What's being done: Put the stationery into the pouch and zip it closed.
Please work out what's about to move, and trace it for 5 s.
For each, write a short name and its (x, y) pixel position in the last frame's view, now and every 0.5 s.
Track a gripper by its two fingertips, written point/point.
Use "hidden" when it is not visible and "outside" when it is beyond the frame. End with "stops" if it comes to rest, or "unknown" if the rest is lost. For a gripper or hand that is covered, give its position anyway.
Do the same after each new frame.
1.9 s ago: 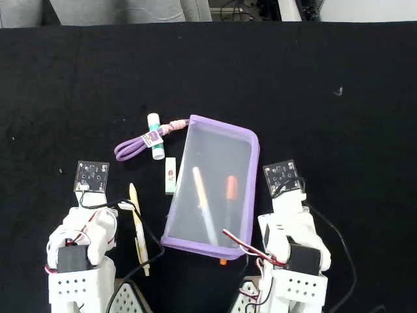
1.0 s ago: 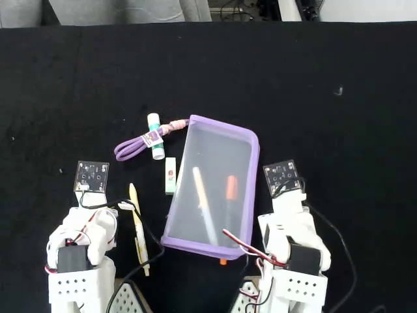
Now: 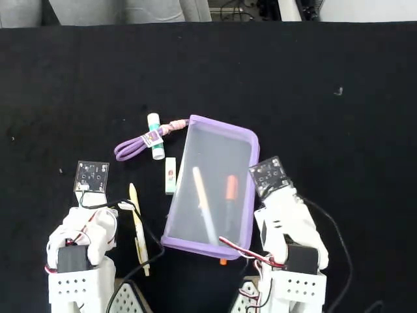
purple mesh zipper pouch: (211, 187) (211, 187) (211, 187) (211, 187) (211, 187) (211, 187) (212, 188) (212, 189) (213, 190) (213, 188) (210, 175)
right gripper: (270, 203)/(276, 201) (240, 176)/(250, 171) (211, 149)/(223, 141) (189, 133)/(202, 122) (179, 134)/(189, 121) (173, 135)/(179, 119) (180, 132)/(185, 120) (187, 128)/(191, 120) (189, 129)/(191, 122) (185, 121)/(187, 115) (167, 85)/(170, 78)

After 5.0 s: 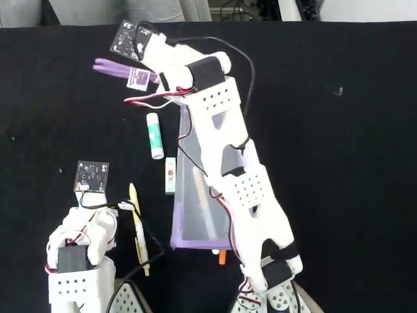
purple mesh zipper pouch: (210, 175) (203, 155) (180, 103) (180, 88) (183, 93) (178, 113) (171, 121) (173, 124) (175, 128) (176, 129) (180, 128)
orange and black marker: (227, 220) (227, 220) (220, 211) stops
left gripper: (91, 210)/(98, 211) (91, 210)/(98, 211) (91, 210)/(98, 211) (91, 210)/(98, 211) (91, 210)/(98, 211) (91, 210)/(98, 211) (94, 199)/(100, 200) (101, 165)/(107, 167) (108, 131)/(114, 134) (104, 108)/(109, 109) (89, 103)/(94, 104)
right gripper: (167, 85)/(170, 78) (141, 57)/(146, 51) (142, 30)/(149, 22) (144, 38)/(151, 30) (135, 54)/(141, 46) (116, 67)/(124, 57) (109, 68)/(119, 57) (112, 68)/(123, 56) (116, 68)/(127, 56) (118, 67)/(129, 55) (121, 68)/(133, 55)

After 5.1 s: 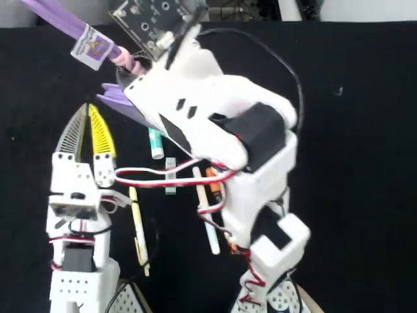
purple mesh zipper pouch: (180, 127) (236, 136) (288, 91) (281, 95) (232, 60) (230, 72) (230, 83) (245, 110) (274, 145) (287, 146) (271, 134)
left gripper: (86, 103)/(91, 104) (59, 111)/(65, 110) (61, 112)/(65, 112) (70, 113)/(74, 113) (70, 113)/(74, 113) (70, 113)/(74, 113) (70, 113)/(74, 113) (70, 113)/(74, 113) (75, 114)/(79, 114) (101, 117)/(105, 118) (108, 118)/(113, 119)
right gripper: (121, 68)/(134, 55) (235, 24)/(253, 15) (316, 0)/(329, 0) (299, 0)/(312, 0) (260, 0)/(272, 0) (232, 13)/(245, 9) (236, 48)/(249, 43) (257, 117)/(272, 111) (273, 158)/(288, 153) (256, 164)/(269, 158) (222, 160)/(235, 151)

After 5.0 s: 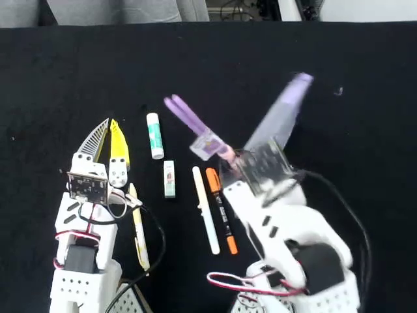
purple mesh zipper pouch: (271, 134) (253, 142) (247, 142) (244, 140) (249, 142) (251, 143) (251, 143) (252, 143) (252, 143) (250, 140) (250, 138)
left gripper: (108, 118)/(113, 119) (101, 129)/(105, 130) (121, 142)/(133, 145) (147, 154)/(169, 160) (169, 155)/(191, 165) (182, 165)/(197, 181) (183, 165)/(198, 181) (184, 165)/(199, 182) (184, 167)/(201, 183) (183, 171)/(204, 187) (182, 171)/(206, 188)
right gripper: (222, 160)/(235, 151) (193, 165)/(204, 156) (186, 164)/(198, 155) (185, 161)/(197, 153) (194, 160)/(208, 152) (194, 161)/(207, 153) (193, 161)/(207, 152) (193, 161)/(207, 152) (194, 160)/(208, 151) (197, 158)/(211, 150) (200, 156)/(214, 149)

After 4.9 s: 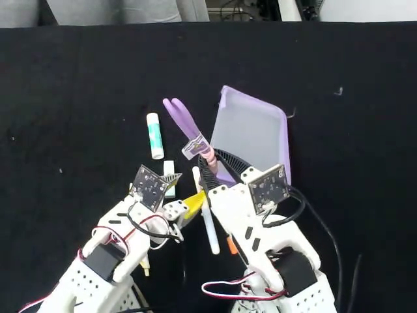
purple mesh zipper pouch: (250, 138) (250, 138) (248, 136) (251, 132) (246, 129) (244, 128) (213, 119) (187, 111) (189, 111) (204, 114) (211, 119)
left gripper: (182, 174)/(206, 190) (184, 158)/(205, 181) (175, 162)/(202, 176) (182, 155)/(204, 171) (189, 151)/(200, 161) (190, 148)/(196, 152) (156, 136)/(161, 139) (128, 126)/(133, 128) (131, 125)/(137, 128) (151, 130)/(159, 134) (159, 134)/(180, 143)
right gripper: (200, 156)/(214, 149) (200, 156)/(214, 149) (200, 156)/(214, 149) (201, 158)/(215, 149) (201, 159)/(215, 149) (201, 160)/(215, 149) (217, 155)/(229, 147) (235, 148)/(246, 144) (243, 146)/(253, 144) (247, 151)/(257, 147) (248, 152)/(257, 148)

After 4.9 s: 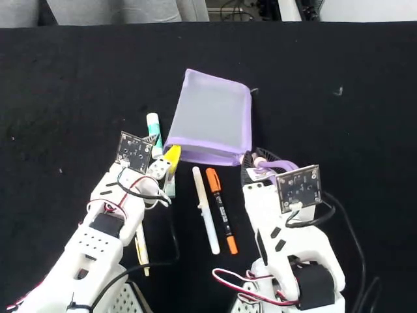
purple mesh zipper pouch: (211, 119) (210, 119) (208, 115) (193, 112) (156, 102) (150, 92) (96, 89) (75, 95) (73, 91) (75, 89) (76, 89)
left gripper: (159, 134)/(179, 144) (160, 130)/(182, 139) (155, 116)/(165, 119) (147, 117)/(154, 117) (112, 102)/(120, 103) (99, 93)/(106, 94) (51, 91)/(57, 91) (35, 103)/(42, 101) (38, 104)/(44, 102) (42, 103)/(48, 101) (42, 103)/(49, 100)
right gripper: (248, 152)/(257, 148) (248, 152)/(257, 148) (248, 151)/(257, 148) (228, 158)/(261, 143) (227, 165)/(262, 151) (237, 173)/(309, 157) (231, 169)/(290, 155) (220, 176)/(251, 166) (200, 187)/(220, 179) (200, 192)/(215, 185) (197, 189)/(210, 183)

